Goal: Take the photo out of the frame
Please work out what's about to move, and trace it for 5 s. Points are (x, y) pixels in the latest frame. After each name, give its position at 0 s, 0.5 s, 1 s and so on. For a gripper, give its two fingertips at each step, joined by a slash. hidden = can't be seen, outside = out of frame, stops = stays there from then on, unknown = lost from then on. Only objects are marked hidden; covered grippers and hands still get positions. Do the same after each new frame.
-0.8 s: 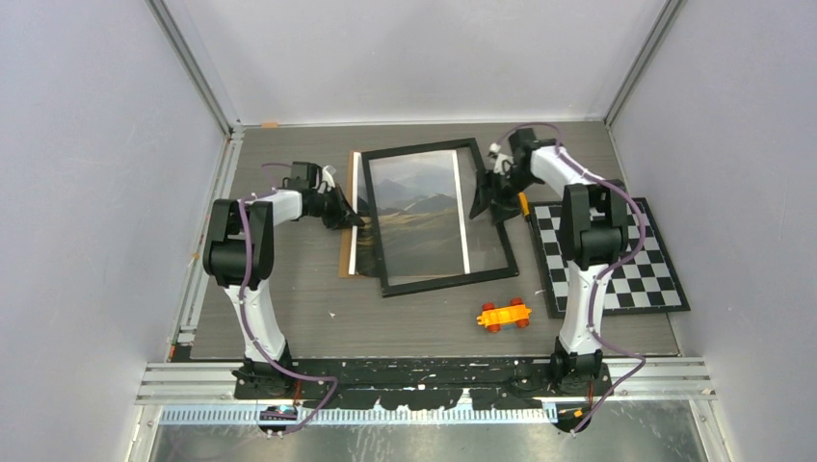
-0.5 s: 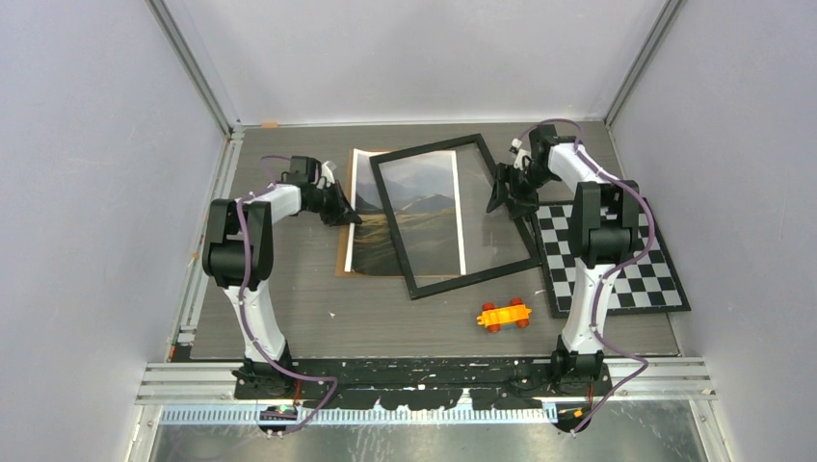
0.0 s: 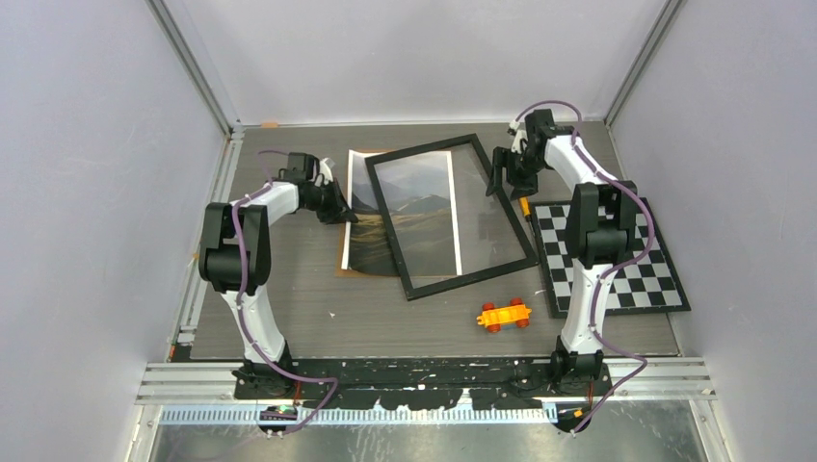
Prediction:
black picture frame: (446, 212) (446, 212) (433, 213) (421, 213) (410, 209) (400, 206) stops
mountain landscape photo: (401, 211) (401, 211) (385, 202) (370, 190) (360, 161) (350, 132) (367, 159) (393, 203) stops
robot's left gripper: (355, 219)/(356, 219) (355, 219)/(355, 219) (357, 214)/(358, 214) (344, 179)/(345, 179) (316, 139)/(317, 139) (343, 124)/(343, 124) (354, 120)/(355, 119) (351, 198)/(351, 198) (350, 205)/(350, 204) (334, 213)/(349, 201) (296, 158)/(322, 146)
robot's right gripper: (488, 194)/(510, 198) (487, 209)/(508, 211) (474, 214)/(493, 219) (469, 218)/(486, 225) (451, 223)/(467, 228) (451, 225)/(465, 225) (448, 213)/(466, 215) (459, 208)/(479, 212) (457, 210)/(476, 215) (457, 211)/(476, 215) (464, 172)/(486, 172)

